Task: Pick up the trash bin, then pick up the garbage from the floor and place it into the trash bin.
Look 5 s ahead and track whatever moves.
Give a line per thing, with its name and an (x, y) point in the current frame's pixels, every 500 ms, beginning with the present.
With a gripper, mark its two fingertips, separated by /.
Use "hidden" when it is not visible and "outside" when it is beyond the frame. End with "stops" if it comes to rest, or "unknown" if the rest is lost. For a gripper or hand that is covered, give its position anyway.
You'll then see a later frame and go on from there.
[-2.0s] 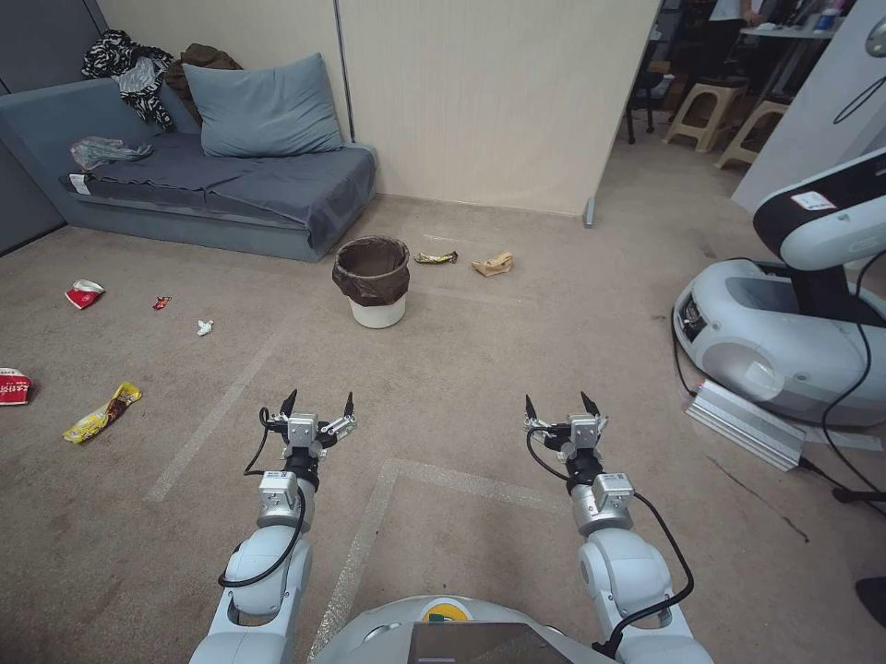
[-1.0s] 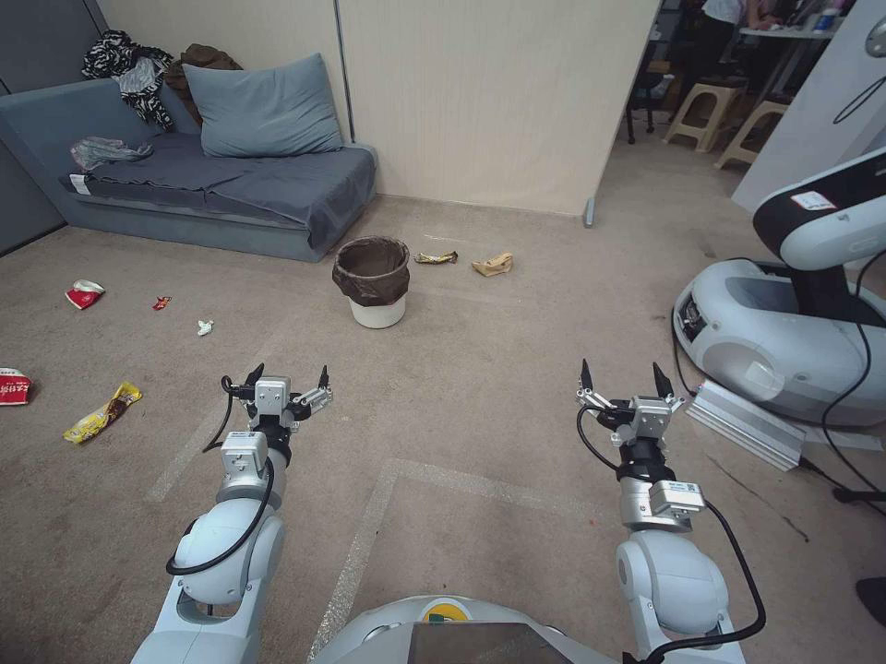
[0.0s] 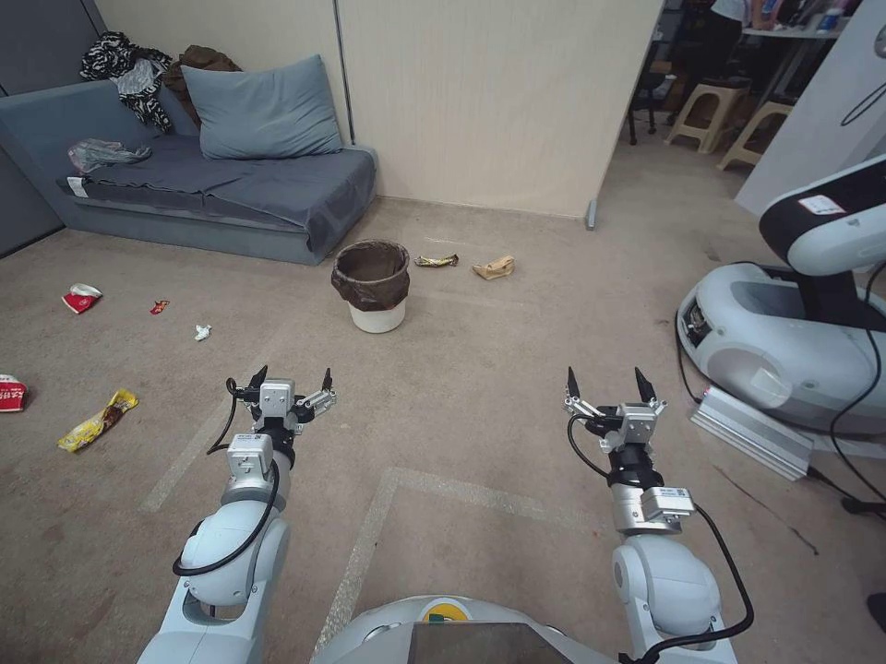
white trash bin with dark liner: (372, 286) (364, 316) (357, 360) (351, 392) (350, 402) (349, 411) stops
brown paper bag: (496, 268) (500, 290) (509, 322) (514, 344) (516, 351) stops
yellow and silver snack wrapper: (436, 261) (437, 282) (438, 312) (438, 333) (439, 339) stops
robot's left gripper: (270, 365)/(331, 367) (271, 366)/(332, 367) (270, 365)/(331, 367) (268, 364)/(330, 366) (267, 382)/(326, 376) (285, 402)/(336, 389) (288, 405)/(335, 392) (298, 409)/(328, 400) (309, 407)/(313, 405) (308, 411)/(311, 410) (297, 392)/(300, 391)
robot's right gripper: (635, 369)/(571, 367) (632, 370)/(569, 369) (629, 371)/(566, 371) (628, 369)/(565, 371) (623, 369)/(560, 374) (610, 367)/(548, 375) (606, 370)/(545, 379) (605, 372)/(545, 380) (605, 371)/(545, 380) (616, 365)/(553, 371) (615, 364)/(553, 368)

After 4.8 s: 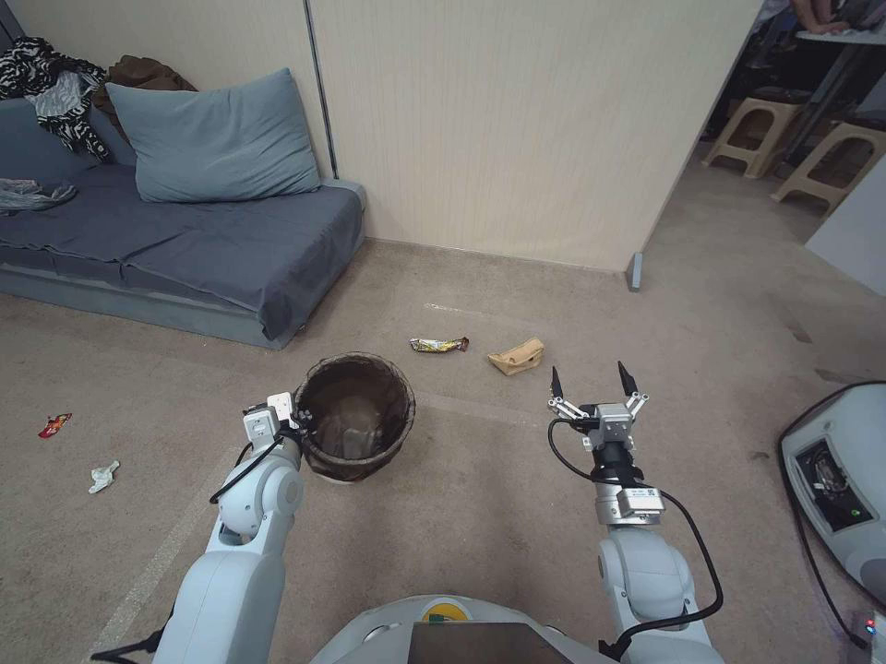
white trash bin with dark liner: (354, 418) (350, 398) (351, 399) (352, 400) (352, 399) (353, 397) (354, 397) (354, 398) stops
brown paper bag: (518, 357) (518, 357) (521, 372) (525, 391) (531, 420) stops
yellow and silver snack wrapper: (440, 344) (440, 344) (440, 358) (441, 375) (443, 403) stops
robot's left gripper: (302, 404)/(305, 403) (290, 374)/(293, 373) stops
robot's right gripper: (618, 363)/(555, 367) (612, 365)/(550, 369) (611, 364)/(550, 369) (607, 366)/(547, 370) (602, 361)/(541, 369) (601, 346)/(542, 358) (543, 343)/(517, 381) (533, 397)/(535, 441) (529, 402)/(532, 445) (528, 403)/(528, 444) (529, 402)/(525, 438)

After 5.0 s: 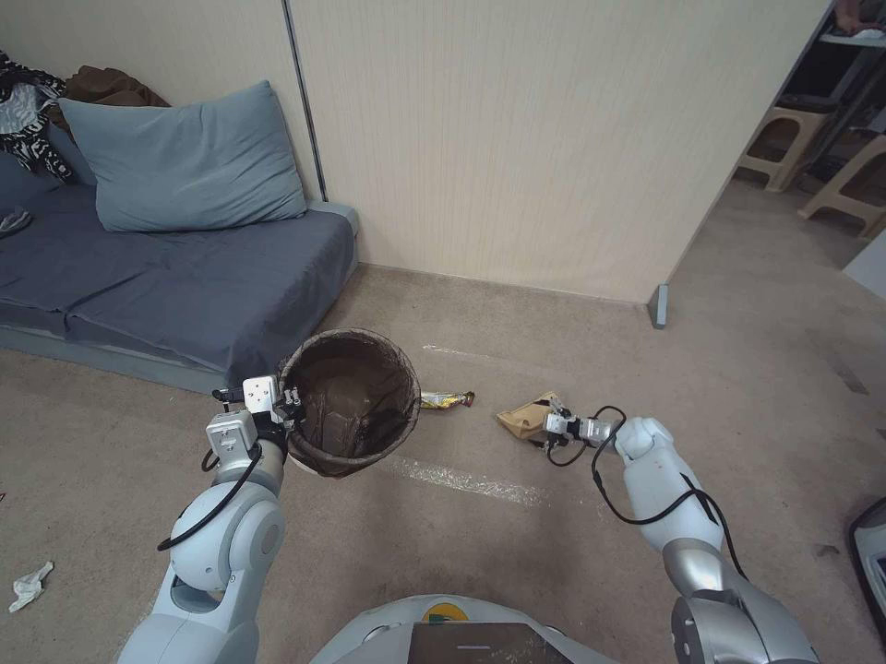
white trash bin with dark liner: (349, 403) (347, 401) (349, 401) (350, 401) (354, 411) (382, 425) (386, 422) (388, 418) (385, 416) (382, 415) (375, 415)
brown paper bag: (530, 416) (530, 414) (529, 409) (527, 405) (550, 342) (467, 303) (418, 348) (381, 386) (381, 393) (374, 418) (364, 434)
robot's left gripper: (291, 375)/(295, 374) (288, 375)/(292, 374) (289, 373)/(293, 373) (290, 374)/(294, 373) (298, 383)/(301, 382) (314, 390)/(317, 389) (336, 394)/(340, 394) (336, 390)/(339, 389) (330, 386)/(334, 386) (329, 385)/(332, 385) (322, 387)/(325, 386)
robot's right gripper: (529, 402)/(525, 438) (528, 420)/(526, 431) (528, 427)/(528, 427) (524, 415)/(524, 416) (541, 349)/(541, 349) (531, 314)/(531, 314) (409, 350)/(409, 350) (375, 407)/(374, 407) (387, 406)/(379, 420) (398, 394)/(372, 436) (455, 352)/(415, 402)

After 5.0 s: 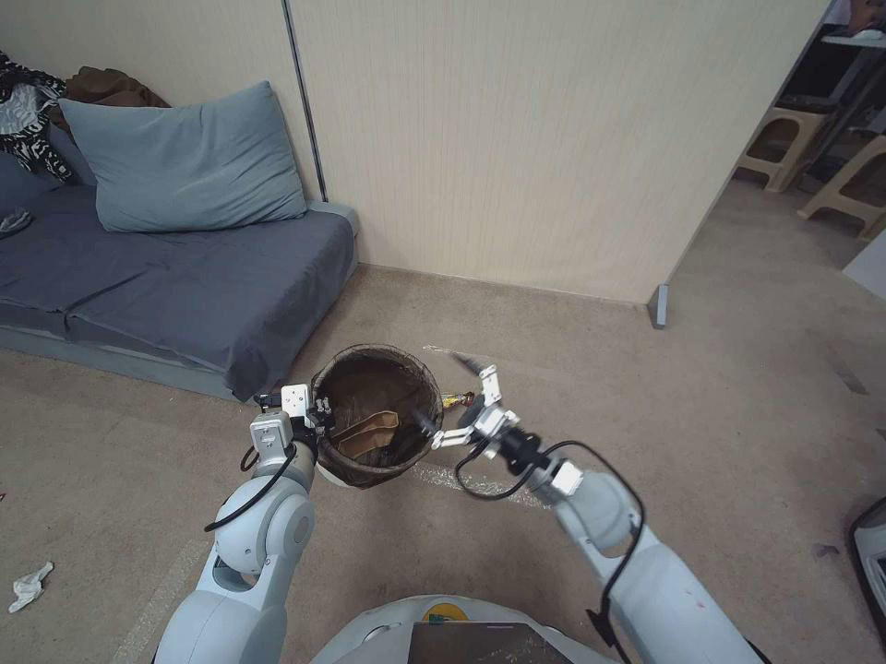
white trash bin with dark liner: (375, 415) (364, 414) (360, 412) (359, 411) (359, 411) (355, 407) stops
brown paper bag: (364, 434) (354, 433) (349, 430) (347, 429) (347, 429) (343, 425) stops
robot's left gripper: (322, 387)/(325, 386) (311, 386)/(315, 386) (302, 384)/(305, 384) (302, 385)/(306, 385) (303, 386)/(307, 385) (297, 380)/(301, 379) (290, 375)/(293, 374) (291, 378)/(294, 377) stops
robot's right gripper: (455, 352)/(415, 402) (575, 324)/(516, 346) (578, 353)/(523, 369) (578, 350)/(524, 362) (566, 347)/(511, 365) (515, 349)/(480, 384) (467, 379)/(456, 422) (434, 399)/(435, 441) (450, 396)/(446, 434) (462, 384)/(451, 419) (460, 383)/(447, 417)

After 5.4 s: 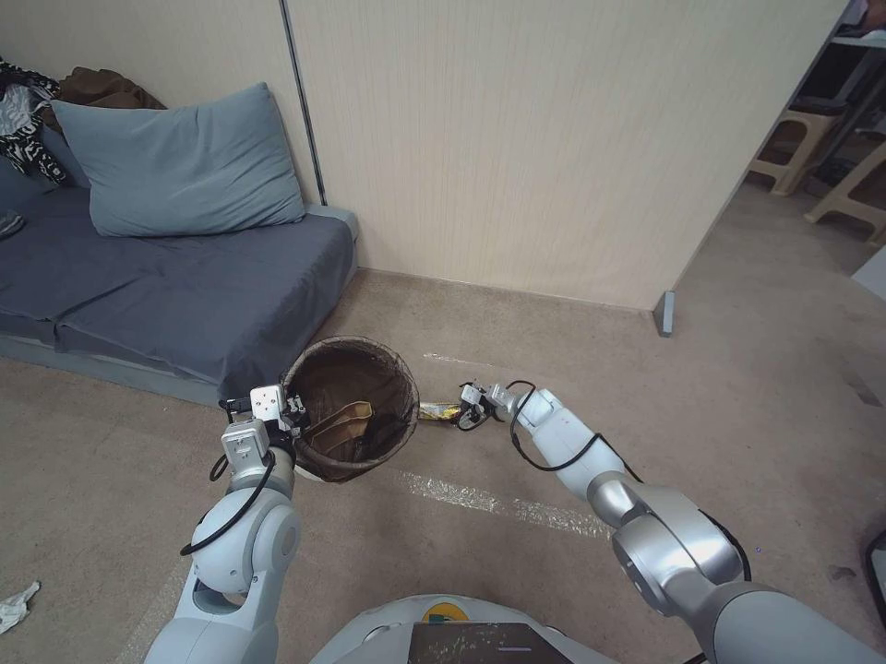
yellow and silver snack wrapper: (444, 411) (444, 411) (446, 407) (453, 398) stops
robot's right gripper: (457, 383)/(443, 416) (454, 388)/(438, 419) (453, 399)/(443, 414) (455, 400)/(455, 400) (454, 398)/(454, 398) (443, 365)/(443, 365) (448, 339)/(448, 339) (469, 370)/(460, 377) (468, 380)/(443, 394) (464, 389)/(435, 406) (477, 393)/(447, 406)

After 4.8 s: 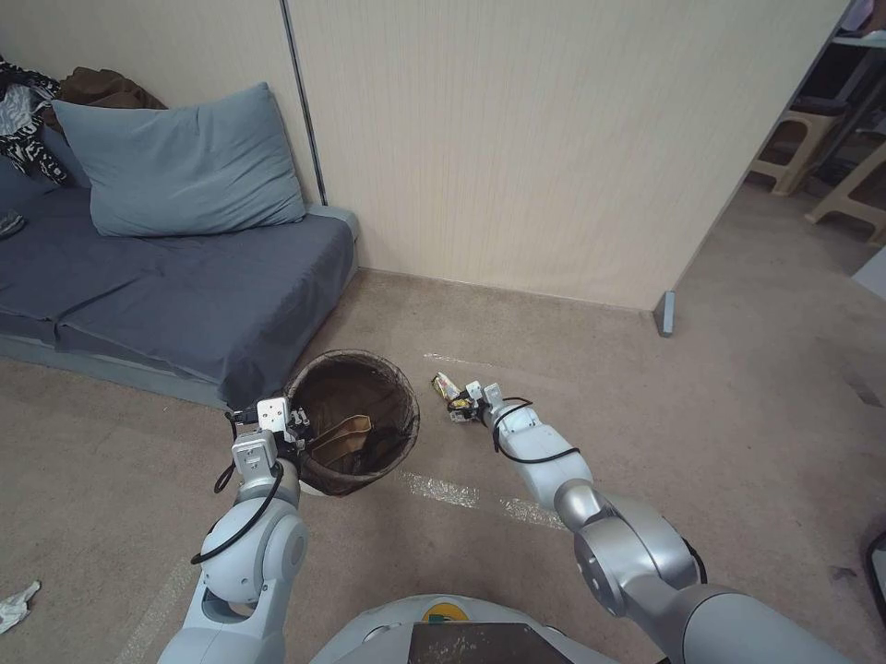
white trash bin with dark liner: (353, 422) (353, 423) (354, 422) (354, 422) (357, 429) stops
brown paper bag: (339, 440) (339, 440) (341, 439) (341, 438) (345, 445) stops
yellow and silver snack wrapper: (457, 396) (457, 396) (457, 395) (453, 380) (440, 317) (355, 341) (341, 368) (349, 391) (352, 430) (347, 450) (345, 451)
robot's left gripper: (294, 397)/(297, 396) (295, 398)/(298, 397) (295, 397)/(298, 396) (293, 395)/(297, 394) (296, 401)/(299, 400) (317, 407)/(320, 406) (314, 405)/(317, 404) (311, 401)/(314, 400) (309, 402)/(312, 401) stops
robot's right gripper: (474, 390)/(444, 404) (472, 397)/(445, 408) (465, 402)/(454, 406) (460, 402)/(460, 402) (456, 340)/(456, 340) (359, 359)/(359, 359) (349, 415)/(349, 415) (358, 413)/(353, 418) (369, 394)/(341, 425) (378, 383)/(341, 425) (522, 324)/(468, 341)

